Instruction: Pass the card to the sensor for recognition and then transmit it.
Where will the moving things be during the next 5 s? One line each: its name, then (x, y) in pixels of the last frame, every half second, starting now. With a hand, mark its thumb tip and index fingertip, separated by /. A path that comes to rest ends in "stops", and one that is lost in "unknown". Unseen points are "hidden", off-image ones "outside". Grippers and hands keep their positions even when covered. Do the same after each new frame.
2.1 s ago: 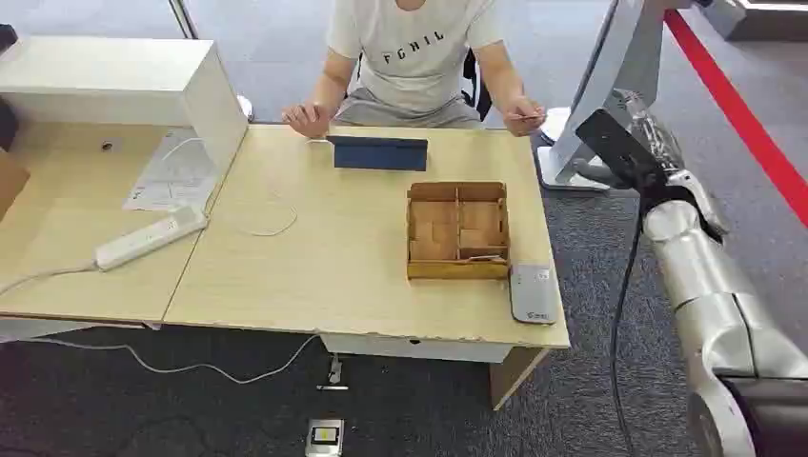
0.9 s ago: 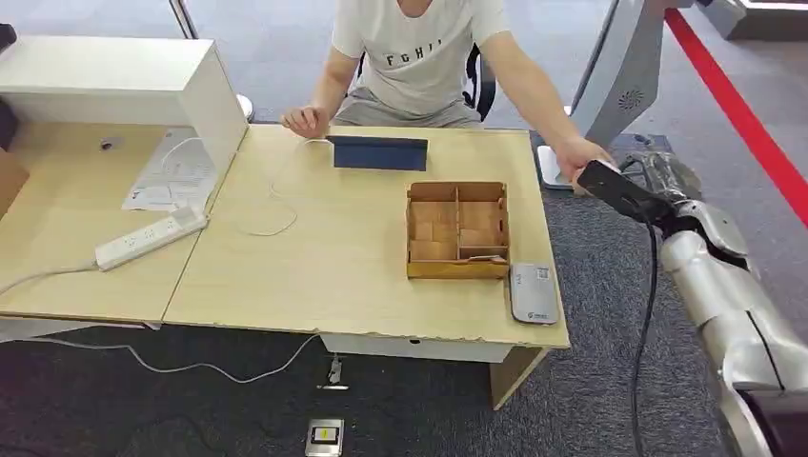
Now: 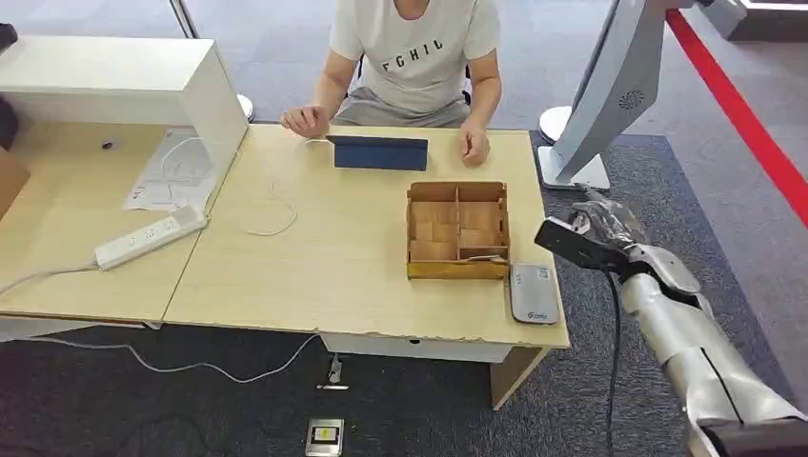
small white card: (579, 222) (565, 255) (564, 273) (560, 272) (539, 232) (509, 173) (485, 128) (483, 129) (472, 116) (457, 151) (453, 149)
human hand on the right: (463, 151)/(468, 162) (456, 150)/(461, 160) (456, 150)/(461, 160) (455, 150)/(460, 161) (449, 138)/(455, 148) (439, 117)/(448, 126) (439, 106)/(450, 114) (472, 124)/(483, 133) (474, 109)/(476, 123) (447, 141)/(453, 149) (444, 145)/(452, 163)
right robot hand: (571, 231)/(576, 208) (556, 264)/(562, 242) (555, 282)/(560, 261) (552, 281)/(556, 260) (531, 241)/(534, 219) (500, 183)/(503, 158) (480, 138)/(484, 112) (498, 150)/(506, 118) (513, 168)/(514, 111) (523, 186)/(518, 138) (534, 231)/(559, 179)

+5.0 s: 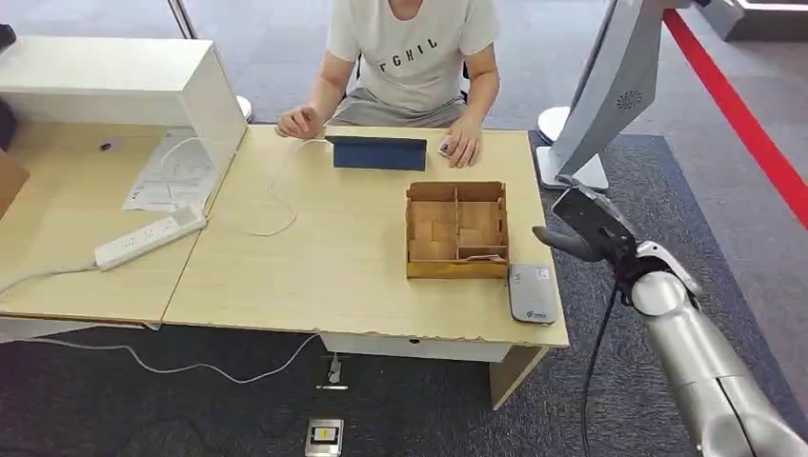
right robot hand: (534, 231)/(559, 179) (538, 270)/(558, 193) (502, 269)/(509, 210) (468, 261)/(477, 202) (475, 279)/(480, 236) (484, 279)/(490, 239) (477, 278)/(482, 238) (474, 276)/(478, 235) (476, 272)/(479, 232) (479, 271)/(481, 233) (480, 270)/(481, 241)

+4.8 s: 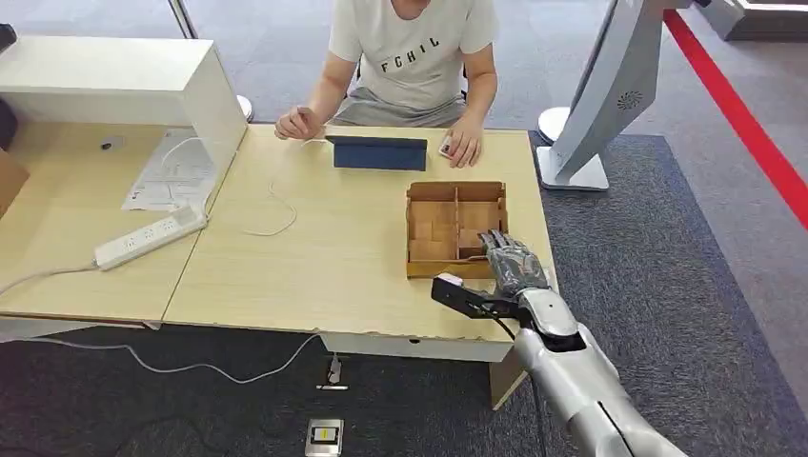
brown divided organizer box: (457, 231) (462, 242) stops
yellow patterned card: (484, 259) (485, 262) (479, 226) (468, 162) (459, 116) (456, 140) (460, 136) (463, 126) (457, 149) (453, 155) (452, 157)
human hand on the right: (444, 145)/(452, 163) (444, 145)/(452, 163) (445, 145)/(452, 163) (445, 145)/(452, 163) (445, 142)/(452, 160) (444, 127)/(455, 143) (454, 116)/(462, 131) (463, 118)/(466, 133) (455, 140)/(464, 156) (450, 146)/(458, 160) (448, 148)/(456, 160)
right robot hand: (480, 270)/(480, 236) (481, 270)/(482, 249) (476, 233)/(477, 214) (467, 170)/(465, 149) (458, 124)/(454, 100) (451, 145)/(446, 120) (461, 160)/(460, 113) (508, 170)/(520, 97) (692, 215)/(727, 164) outside outside

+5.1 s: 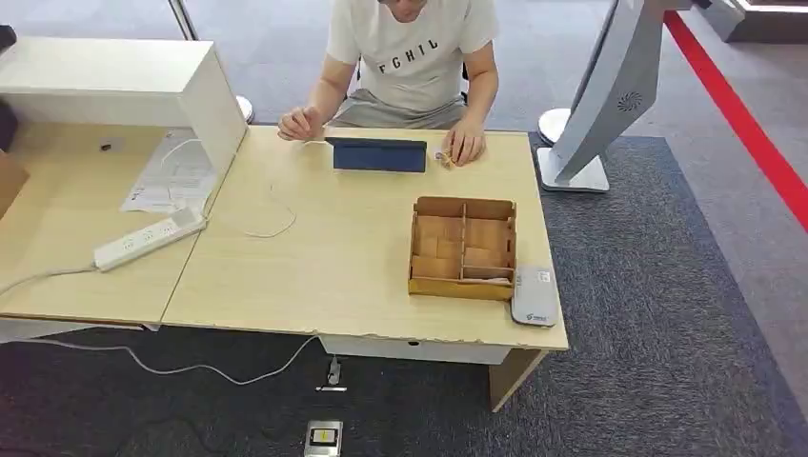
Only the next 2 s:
yellow patterned card: (452, 157) (452, 157) (452, 157) (453, 147) (454, 140)
human hand on the right: (448, 148)/(456, 160) (448, 148)/(456, 160) (449, 148)/(457, 160) (455, 138)/(459, 152) (458, 130)/(461, 145)

